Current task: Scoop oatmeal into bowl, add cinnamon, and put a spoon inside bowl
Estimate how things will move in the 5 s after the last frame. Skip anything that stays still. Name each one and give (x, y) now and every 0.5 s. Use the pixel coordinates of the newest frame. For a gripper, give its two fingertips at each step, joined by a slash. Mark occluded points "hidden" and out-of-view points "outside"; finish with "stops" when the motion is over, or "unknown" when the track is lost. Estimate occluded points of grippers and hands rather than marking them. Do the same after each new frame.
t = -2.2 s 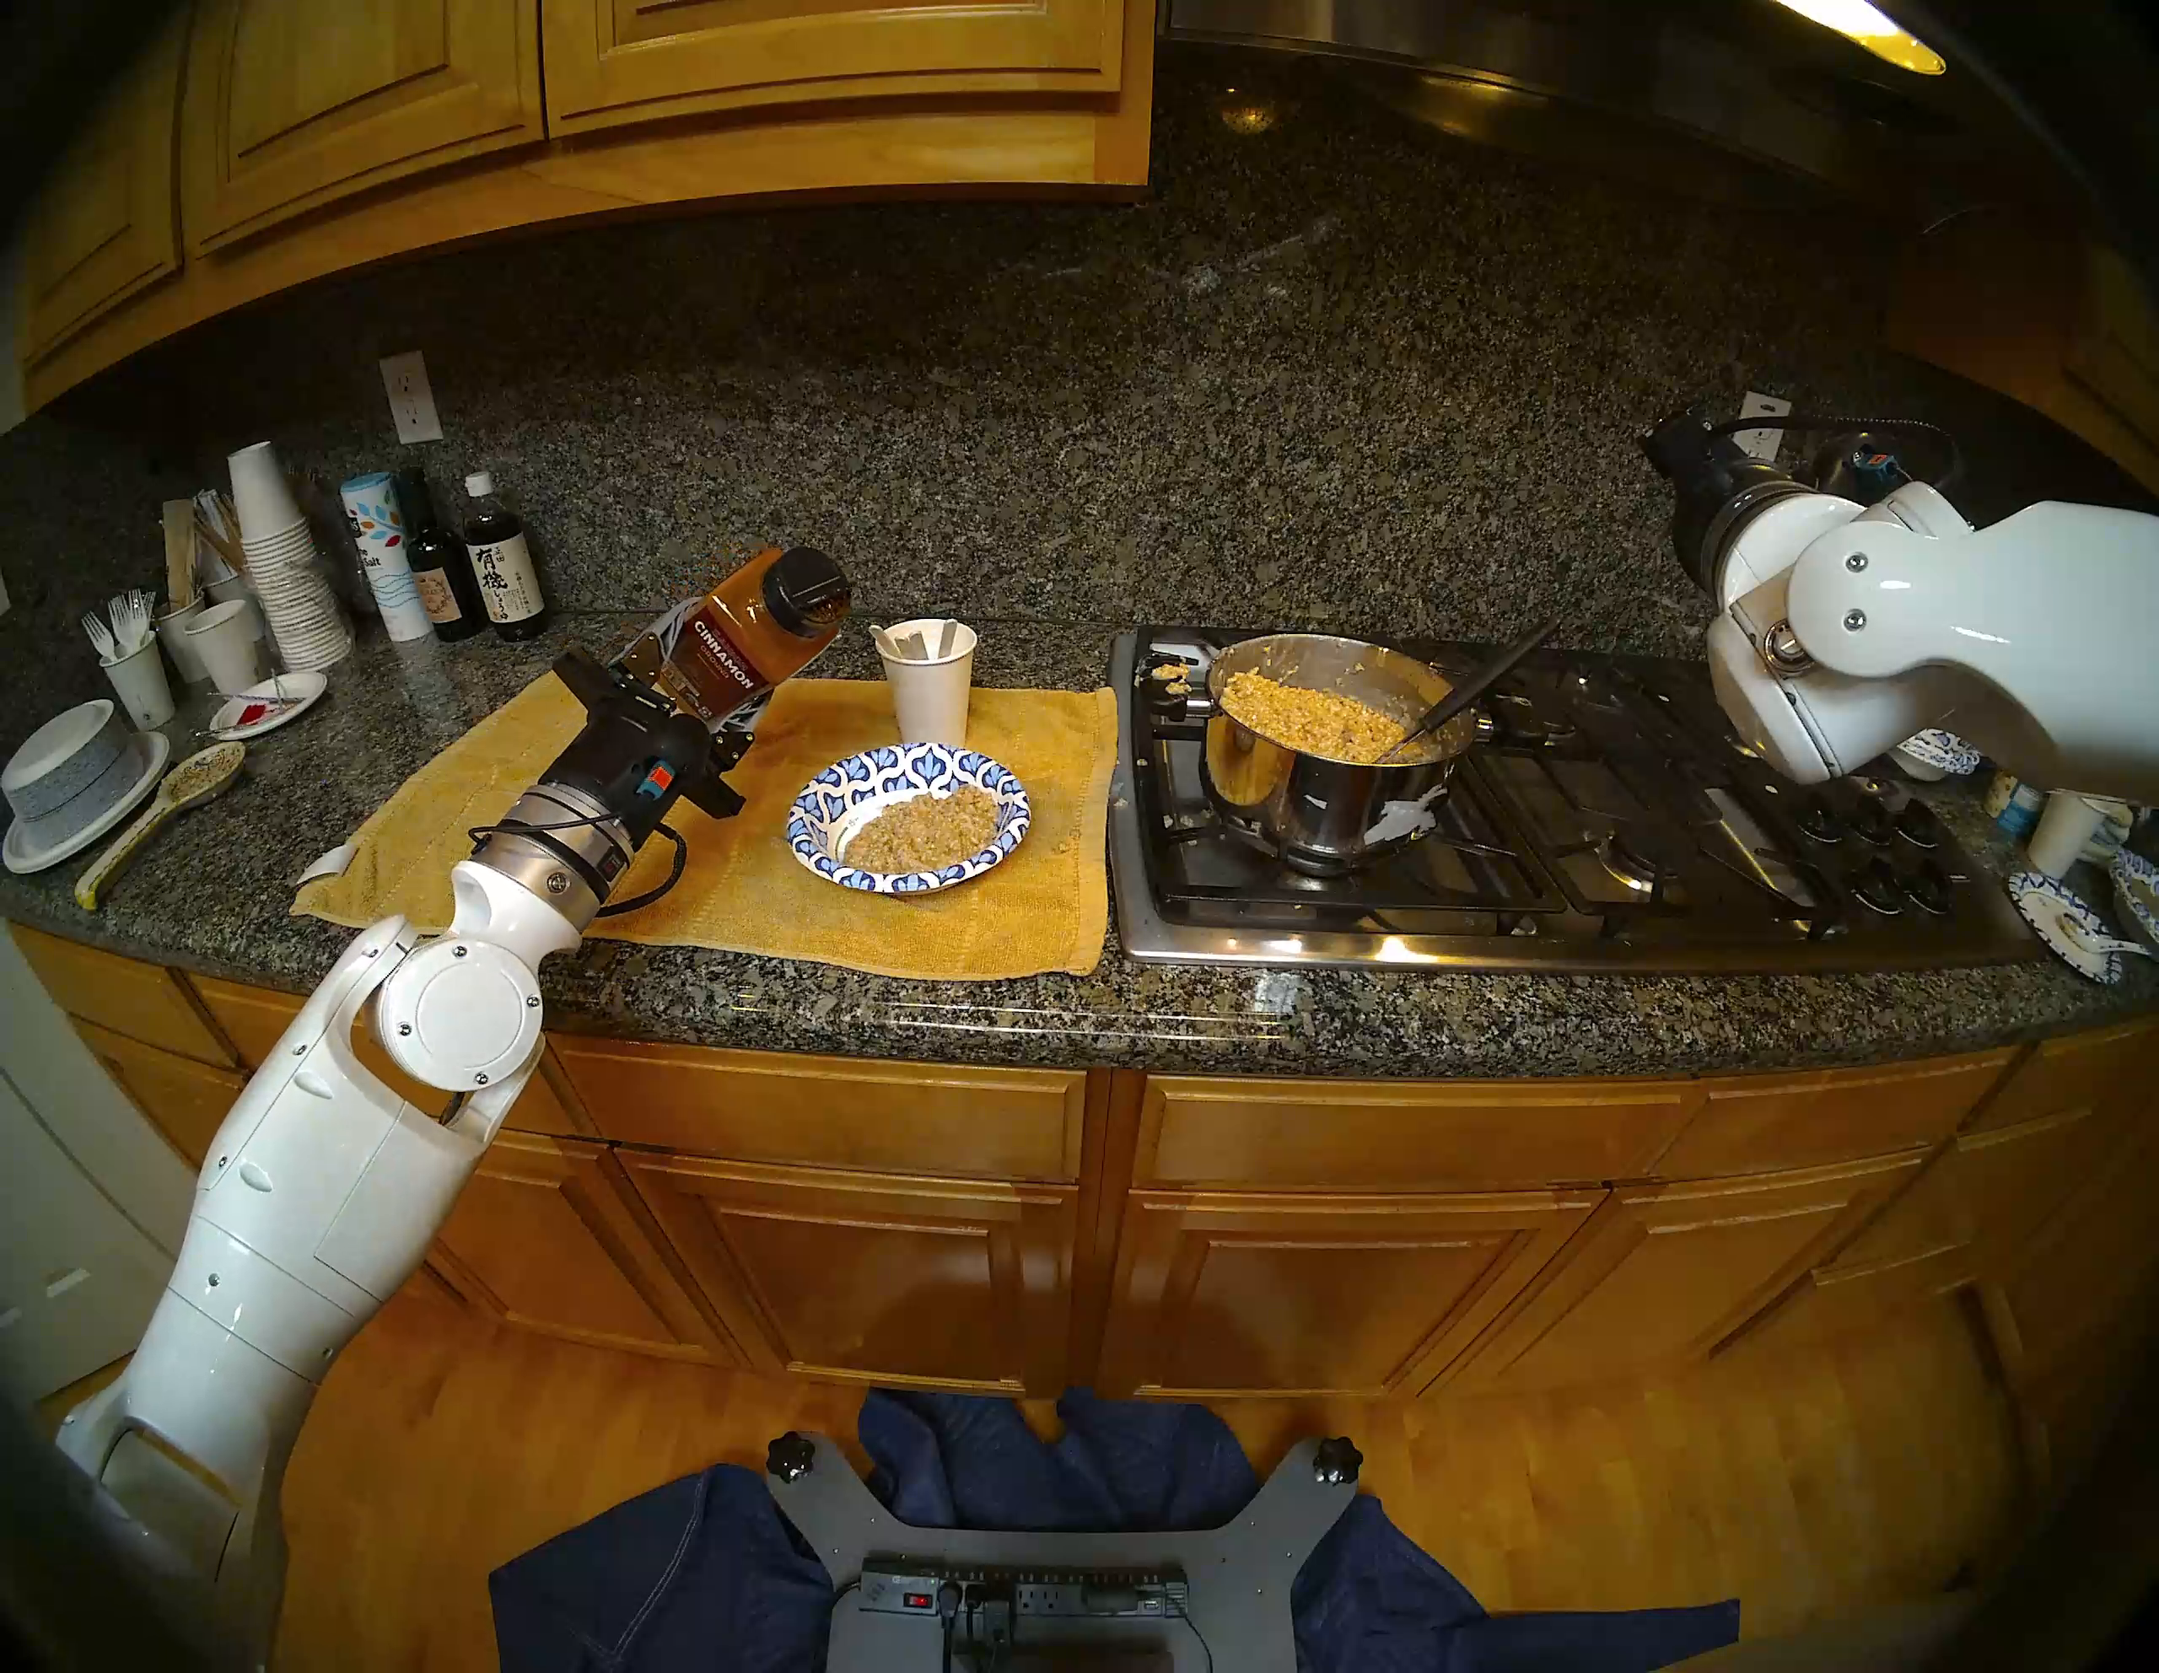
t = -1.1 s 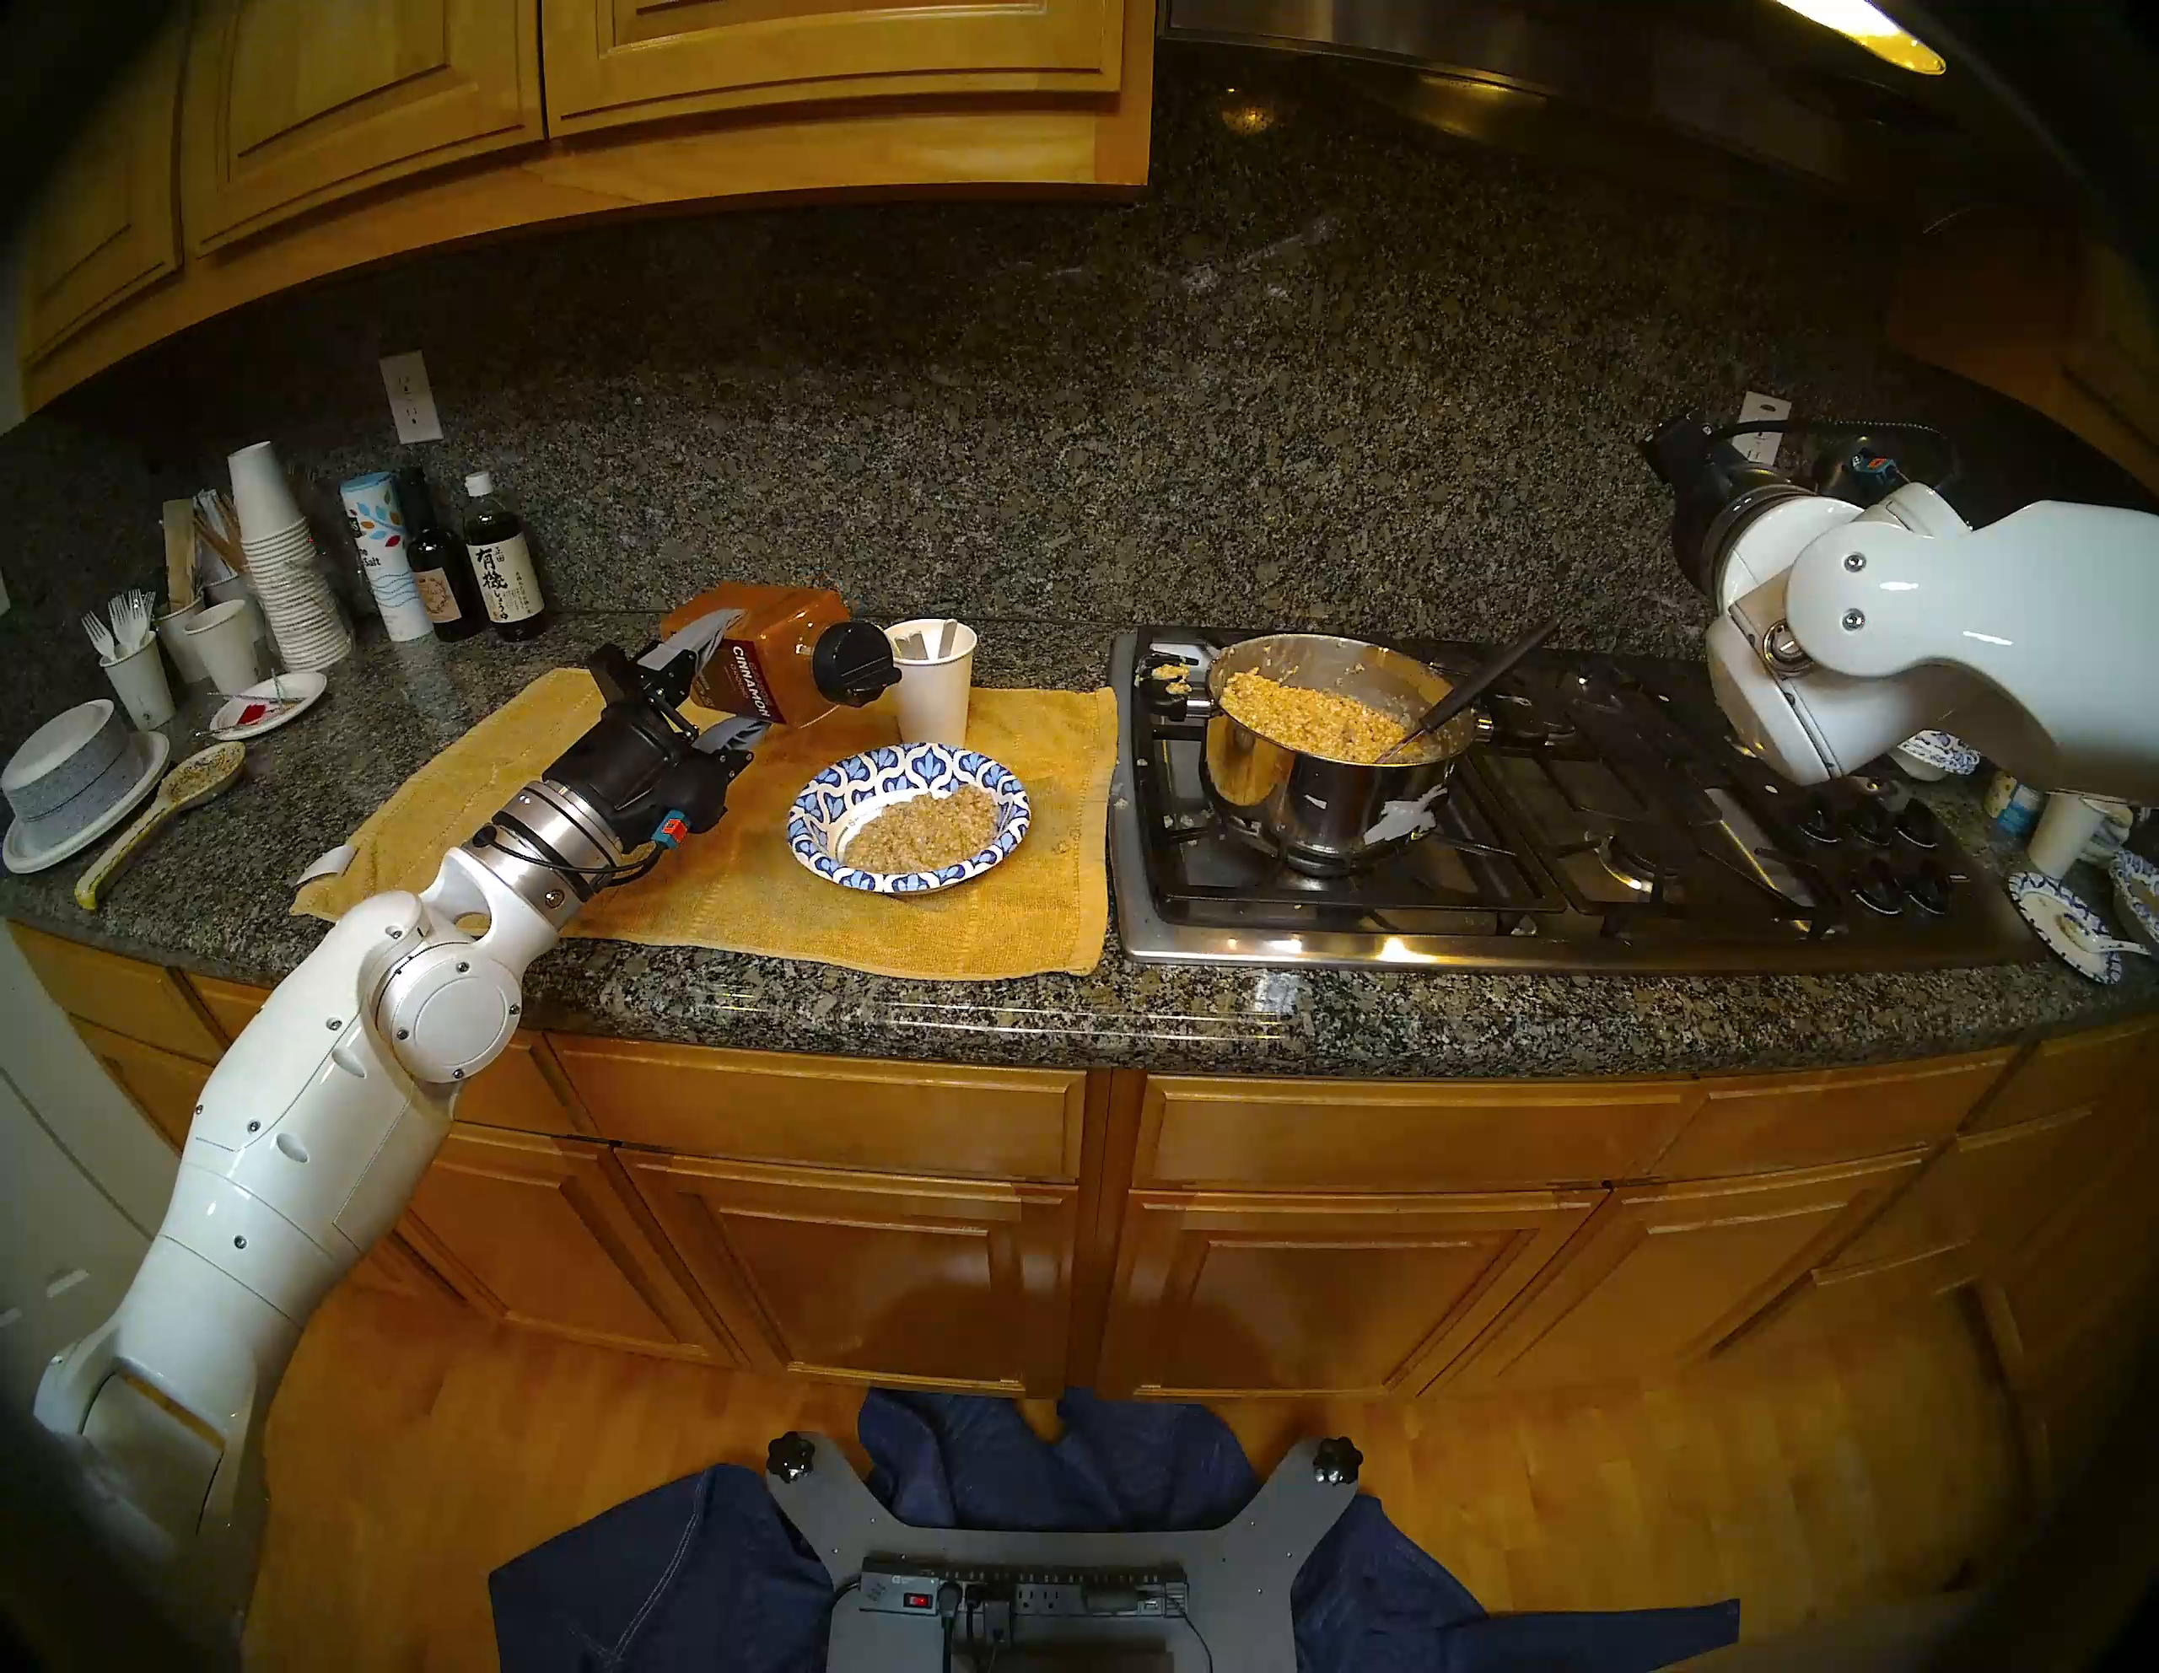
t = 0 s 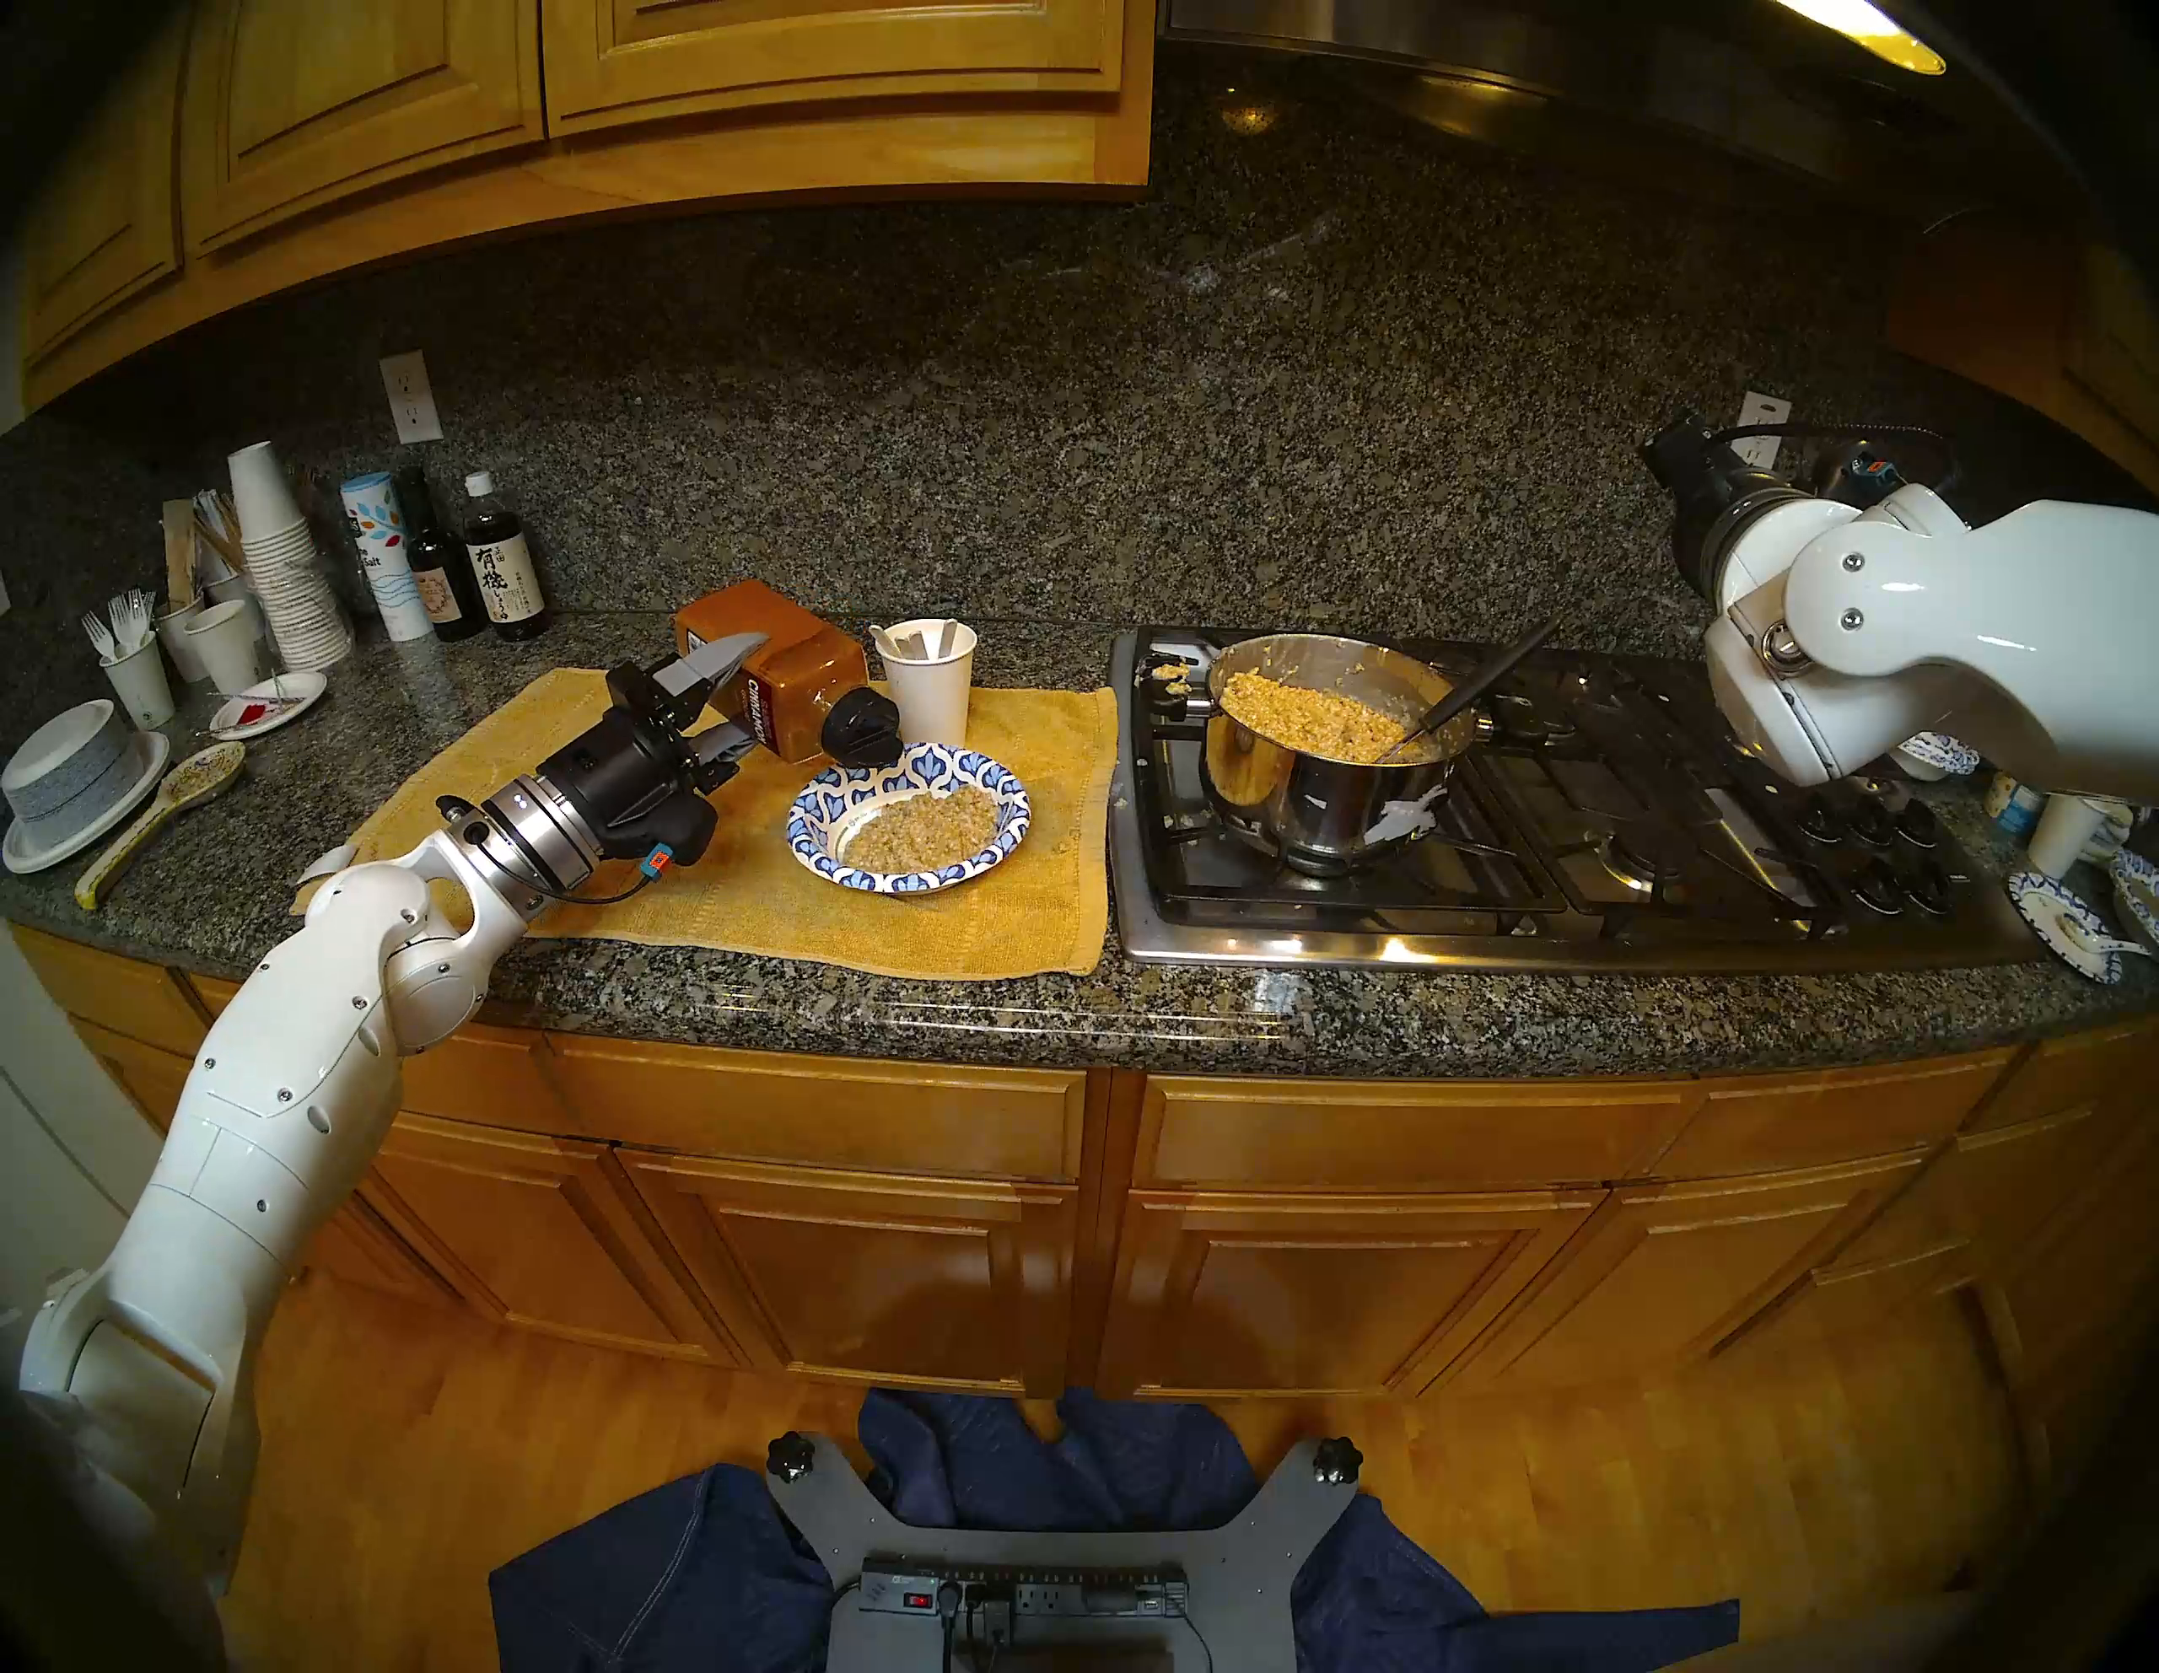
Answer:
cinnamon bottle with black cap: (783, 668) (791, 670) (807, 671) (809, 642) (799, 607) (840, 675) (837, 631) (825, 612) (817, 597) (823, 600) (826, 627)
robot's left gripper: (724, 678)/(737, 720) (732, 681)/(738, 717) (755, 684)/(759, 714) (763, 668)/(764, 693) (745, 626)/(748, 649) (787, 695)/(788, 711) (781, 654)/(785, 668) (760, 618)/(767, 629) (755, 621)/(764, 629) (759, 626)/(770, 631) (763, 651)/(769, 653)

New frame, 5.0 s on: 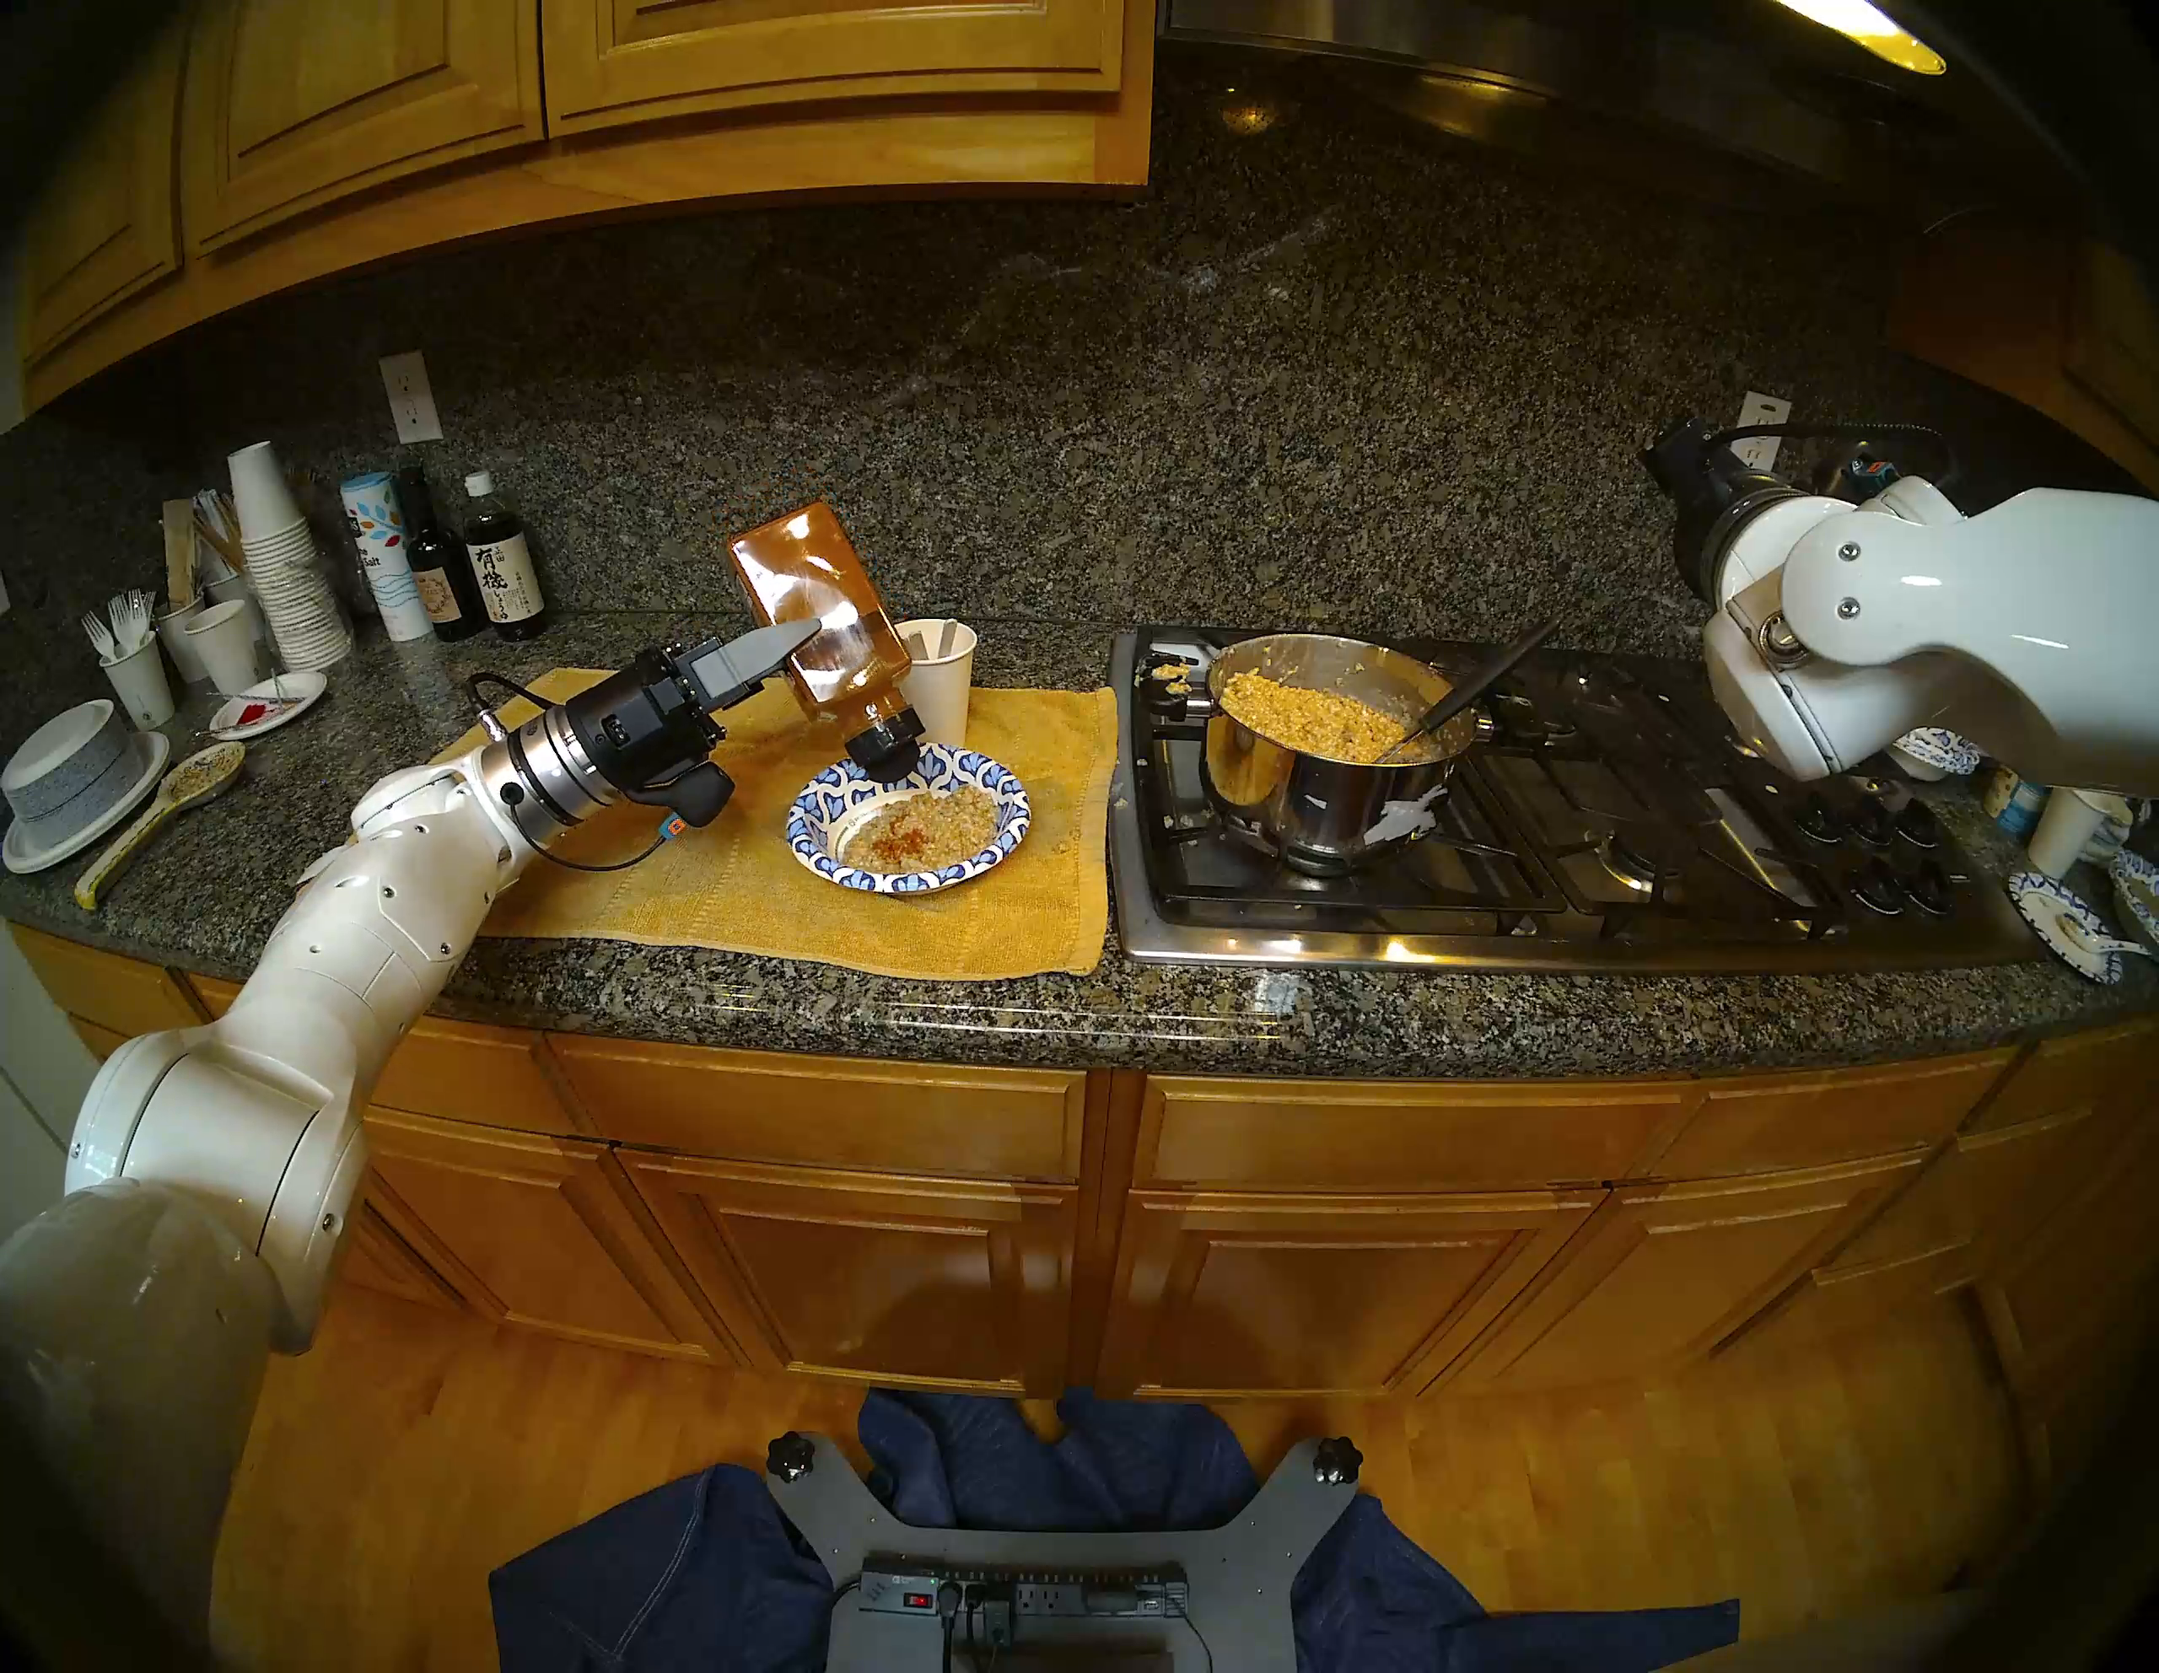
cinnamon bottle with black cap: (826, 627) (837, 584) (851, 631) (851, 596) (858, 594) (852, 662) (848, 622) (844, 567) (840, 523) (850, 702) (842, 600)
robot's left gripper: (763, 651)/(769, 653) (776, 599)/(779, 603) (793, 632)/(798, 639) (791, 656)/(792, 661) (794, 583)/(797, 591) (792, 712)/(793, 716) (793, 624)/(793, 630) (781, 657)/(780, 661) (781, 549)/(783, 559) (797, 713)/(793, 720) (784, 620)/(782, 630)

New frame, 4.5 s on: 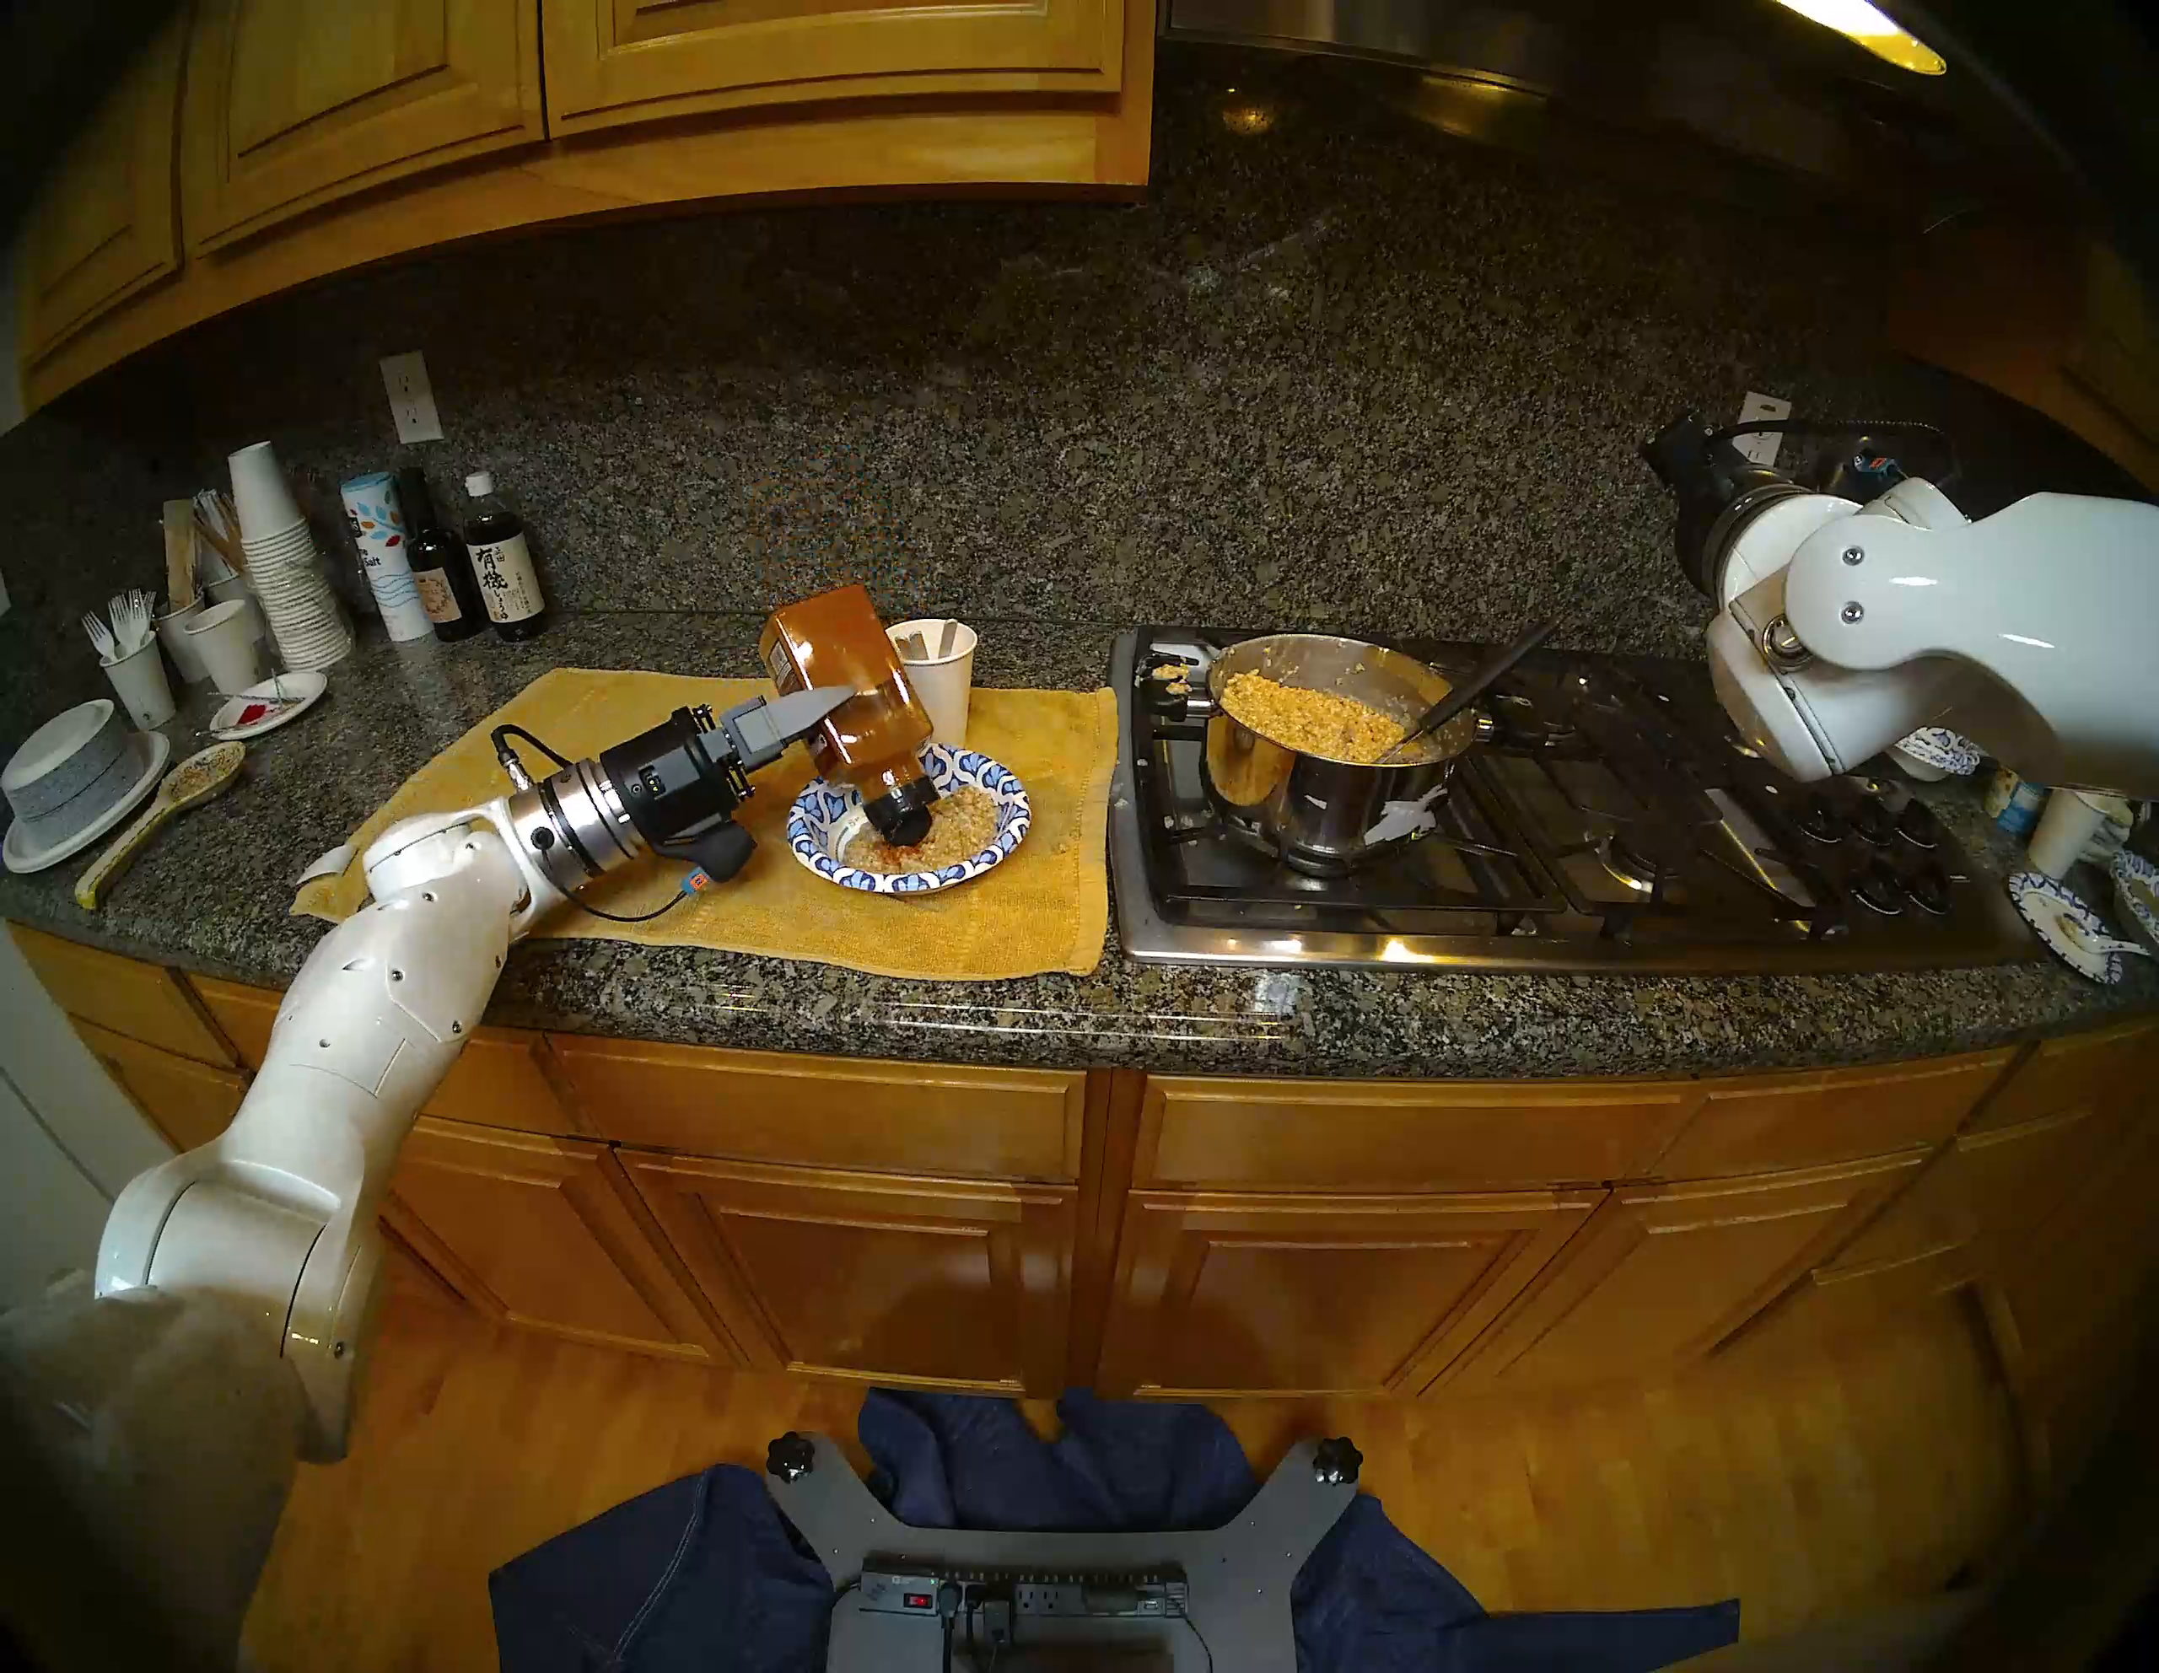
cinnamon bottle with black cap: (850, 702) (842, 600) (840, 623) (836, 600) (819, 583) (781, 562) (764, 584) (756, 590) (747, 589) (739, 583) (730, 577)
robot's left gripper: (797, 713)/(793, 720) (784, 620)/(782, 630) (782, 659)/(783, 671) (784, 573)/(787, 590) (765, 612)/(775, 639) (718, 573)/(739, 608) (704, 598)/(729, 635) (704, 618)/(728, 657) (698, 592)/(722, 633) (697, 573)/(720, 615) (695, 567)/(716, 611)
robot's right gripper: (1765, 563)/(1697, 458) (1766, 569)/(1698, 464) (1765, 563)/(1697, 458) (1766, 569)/(1699, 464) (1766, 571)/(1698, 466) (1767, 581)/(1700, 476) (1767, 593)/(1701, 488) (1767, 604)/(1700, 499) (1767, 614)/(1700, 510) stops

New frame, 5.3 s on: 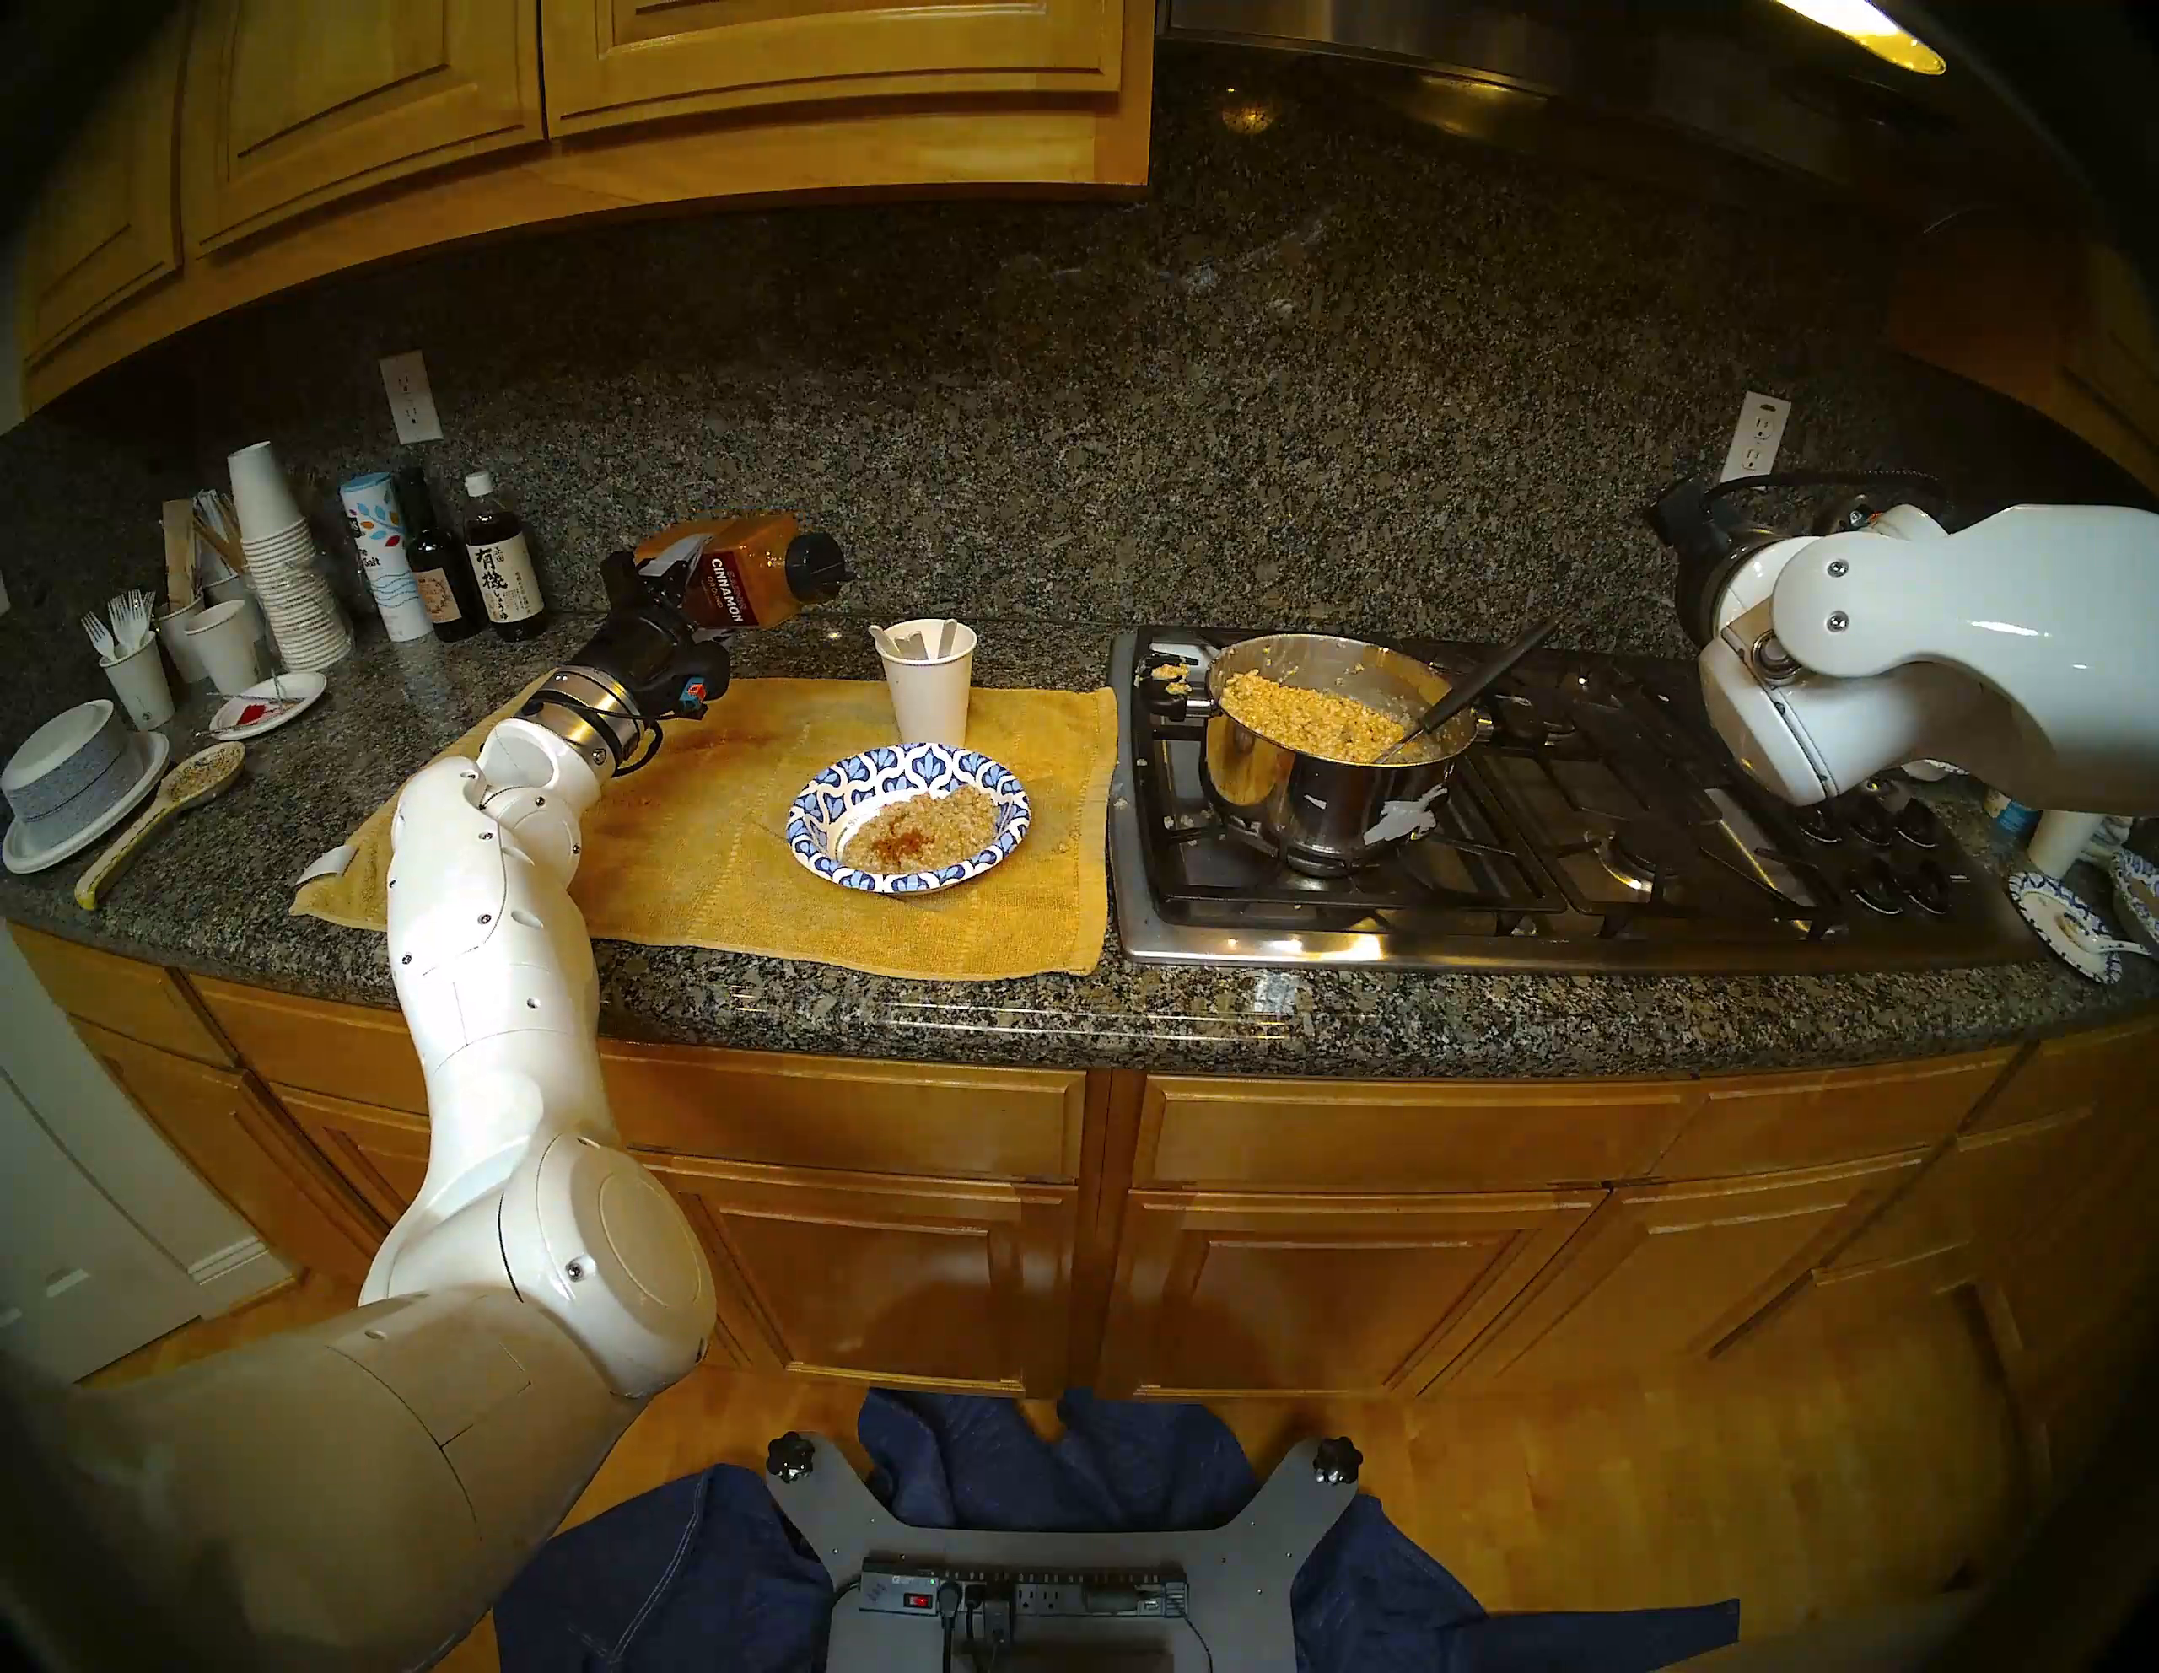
cinnamon bottle with black cap: (725, 573) (723, 612) (727, 649) (735, 685) (718, 685) (702, 685) (698, 688) (698, 691) (692, 684) (678, 649) (689, 657)
robot's left gripper: (690, 569)/(710, 614) (685, 594)/(701, 641) (698, 634)/(709, 683) (701, 665)/(709, 713) (685, 660)/(695, 710) (666, 658)/(678, 708) (649, 660)/(666, 709) (638, 667)/(661, 711) (628, 660)/(660, 694) (610, 634)/(650, 657) (632, 641)/(674, 653)

